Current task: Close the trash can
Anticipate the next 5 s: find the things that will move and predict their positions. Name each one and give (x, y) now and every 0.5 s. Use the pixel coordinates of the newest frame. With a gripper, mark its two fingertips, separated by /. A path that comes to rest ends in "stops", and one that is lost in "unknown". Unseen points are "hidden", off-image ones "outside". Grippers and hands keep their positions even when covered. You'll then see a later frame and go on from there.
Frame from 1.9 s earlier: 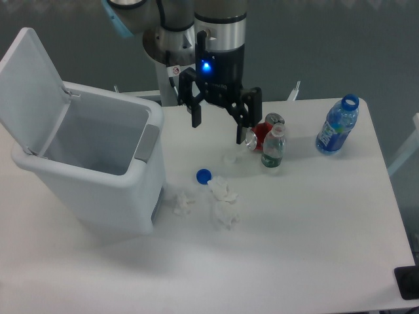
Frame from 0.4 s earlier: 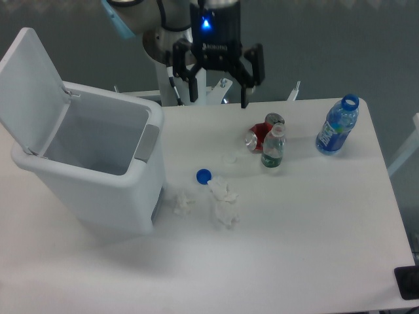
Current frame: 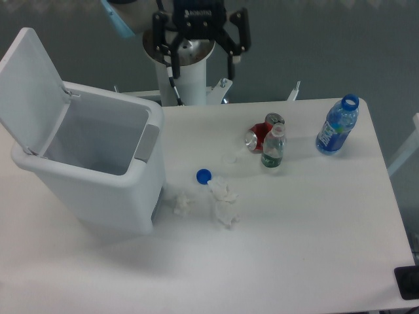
gripper: (230, 74)/(179, 74) (189, 50)/(133, 48) (143, 38)/(84, 27) (96, 25)/(34, 4) (56, 32)/outside (30, 41)/outside (4, 37)/outside outside outside outside outside

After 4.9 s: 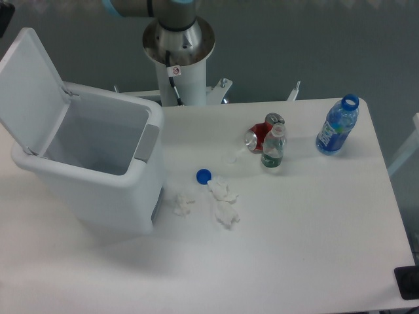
white trash can lid: (30, 92) (30, 92) (31, 92) (36, 93) (45, 96) (57, 101) (65, 110) (71, 117) (76, 121) (80, 124) (83, 126)
gripper: outside outside outside outside (13, 77)/outside (34, 82)/outside (64, 99)/(16, 74) (91, 107)/(42, 86) (100, 119)/(52, 98) (110, 126)/(62, 106) (119, 135)/(73, 116)

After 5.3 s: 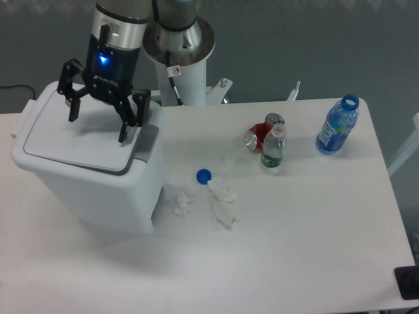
gripper: (120, 139)/(75, 120) (122, 142)/(77, 123) (123, 145)/(79, 126) (124, 146)/(80, 127) (124, 148)/(80, 129) (125, 148)/(82, 129) (127, 149)/(83, 130) (127, 149)/(84, 130) (130, 144)/(84, 125) (168, 131)/(120, 116) (240, 125)/(192, 115)

